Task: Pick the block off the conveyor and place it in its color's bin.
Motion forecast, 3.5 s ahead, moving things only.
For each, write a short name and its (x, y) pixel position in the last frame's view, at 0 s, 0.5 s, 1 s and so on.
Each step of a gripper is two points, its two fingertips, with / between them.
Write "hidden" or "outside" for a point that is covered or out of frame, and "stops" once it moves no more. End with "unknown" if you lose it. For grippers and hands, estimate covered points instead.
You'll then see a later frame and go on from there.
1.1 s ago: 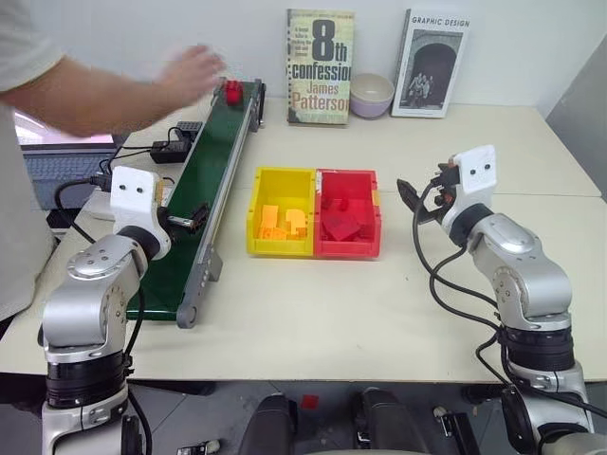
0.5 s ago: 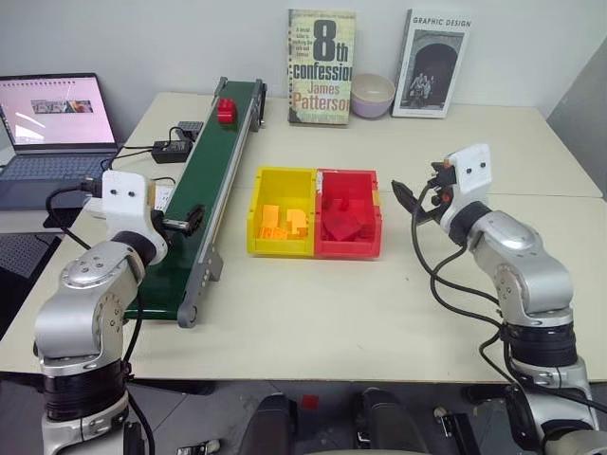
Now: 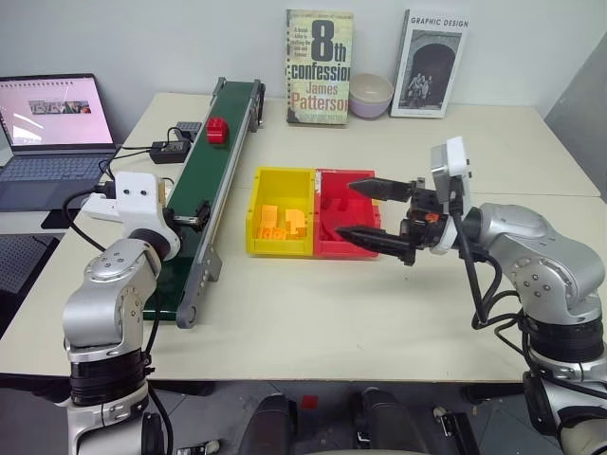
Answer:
red block: (217, 131) (209, 151) (198, 176) (186, 204) (173, 214) (229, 184) (311, 187) (343, 202)
left gripper: (152, 199)/(207, 202) (152, 200)/(207, 202) (155, 204)/(209, 207) (160, 208)/(207, 210) (162, 203)/(190, 204) (232, 171)/(251, 179) (326, 169)/(340, 185) (331, 166)/(350, 192)
right gripper: (335, 230)/(347, 185) (329, 236)/(341, 189) (330, 238)/(344, 193) (329, 234)/(345, 189) (330, 222)/(347, 178) (366, 214)/(390, 174) (388, 226)/(420, 193) (386, 229)/(421, 199)

